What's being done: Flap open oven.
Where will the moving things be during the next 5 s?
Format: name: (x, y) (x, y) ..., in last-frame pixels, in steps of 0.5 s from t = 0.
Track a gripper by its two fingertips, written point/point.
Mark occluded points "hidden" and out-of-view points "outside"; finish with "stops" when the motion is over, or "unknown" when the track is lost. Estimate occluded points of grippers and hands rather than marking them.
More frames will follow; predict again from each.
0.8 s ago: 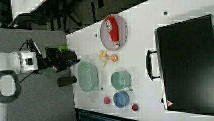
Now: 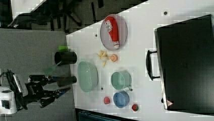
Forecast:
oven door with black handle: (158, 66) (158, 66) (158, 66) (158, 66) (158, 66) (158, 66) (158, 66) (157, 66) (154, 65) (152, 64) (151, 64)
black robot gripper: (71, 88)/(63, 78) (79, 83)/(74, 79) (98, 82)/(94, 79) (123, 76)/(120, 74) (148, 69)/(145, 68) (156, 69)/(152, 70) (158, 68)/(154, 70) (157, 68)/(153, 69) (152, 69)/(149, 69) (147, 69)/(145, 69) (144, 67)/(142, 68)

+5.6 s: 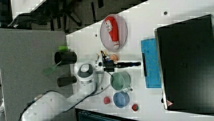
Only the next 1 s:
black robot gripper: (141, 64)/(139, 64) (110, 63)/(108, 62) (82, 63)/(80, 60)

